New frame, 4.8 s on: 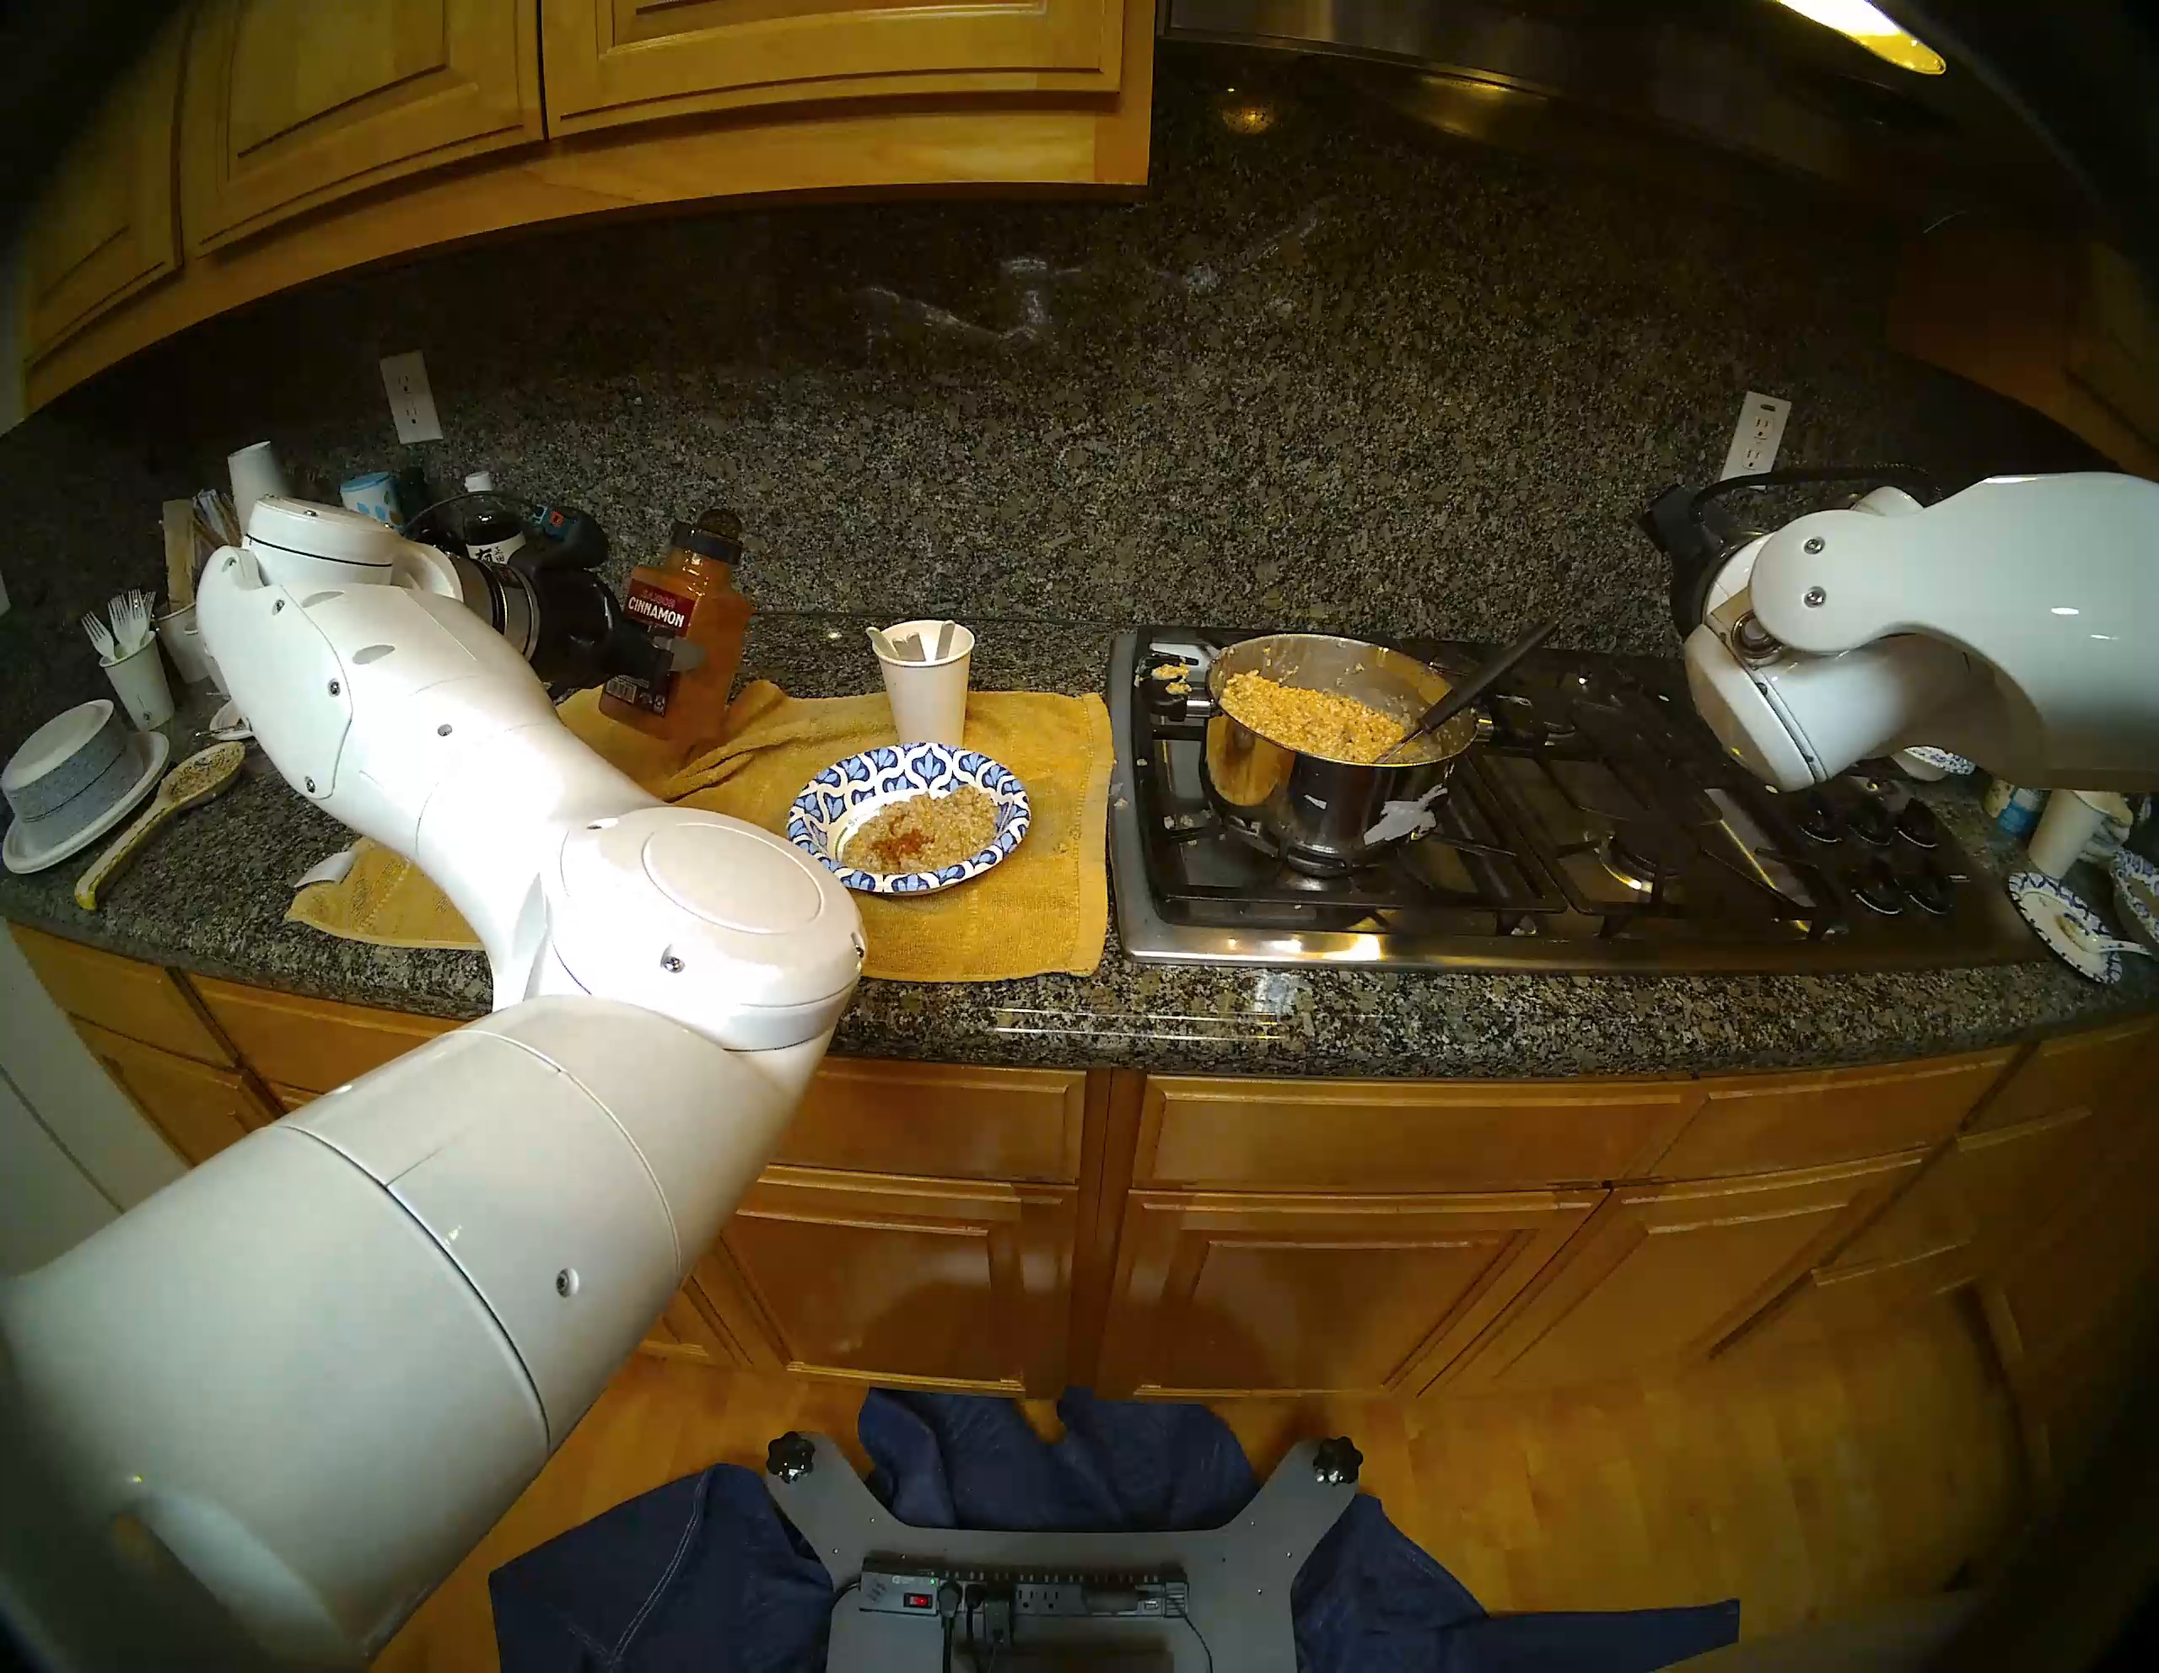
cinnamon bottle with black cap: (678, 634) (705, 691) (675, 705) stops
robot's left gripper: (615, 623)/(656, 640) (646, 699)/(688, 702) (617, 737)/(661, 729) (620, 746)/(665, 734) (563, 822)/(651, 790) (519, 831)/(610, 793) (446, 783)/(540, 737) (352, 683)/(451, 628) (324, 603)/(426, 544) (361, 577)/(463, 520) (402, 570)/(504, 515)

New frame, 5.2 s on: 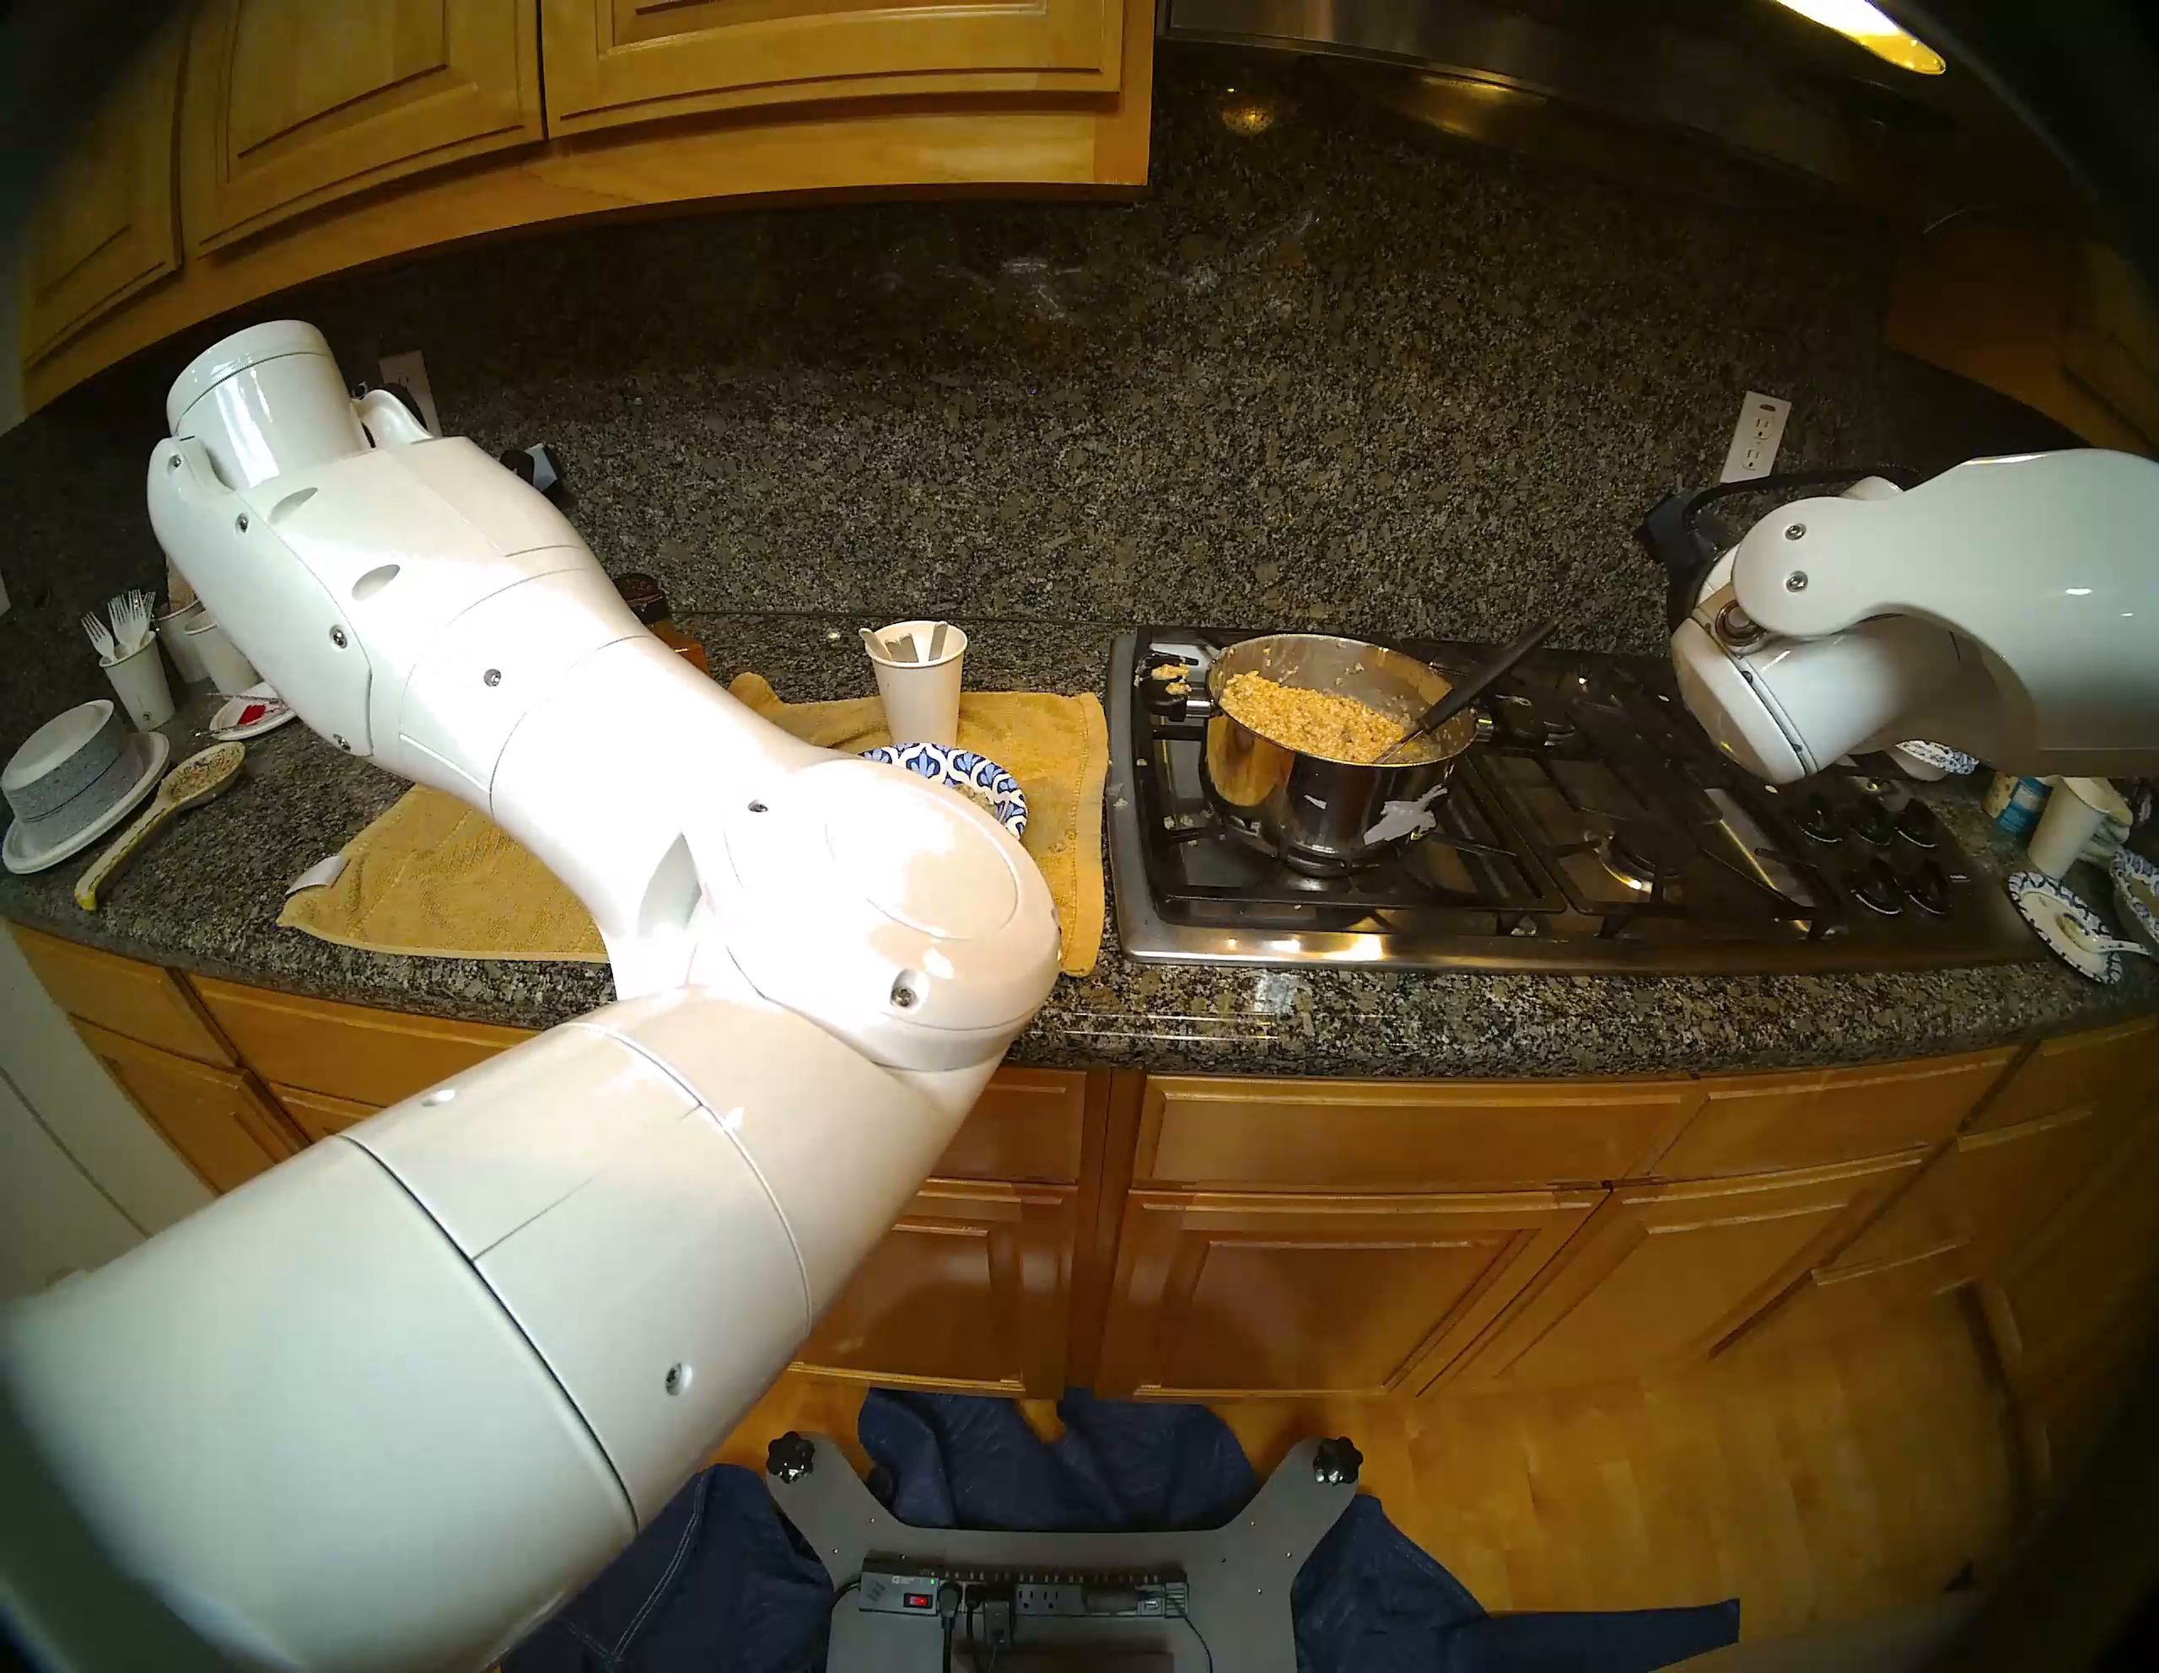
robot's left gripper: (422, 548)/(524, 495) (533, 523)/(635, 483) (670, 541)/(767, 514) (791, 554)/(885, 538) (873, 559)/(965, 550) (916, 533)/(1009, 526) (952, 511)/(1046, 506) (969, 491)/(1065, 485) (975, 475)/(1071, 466) (977, 461)/(1075, 450) (954, 484)/(1050, 468)

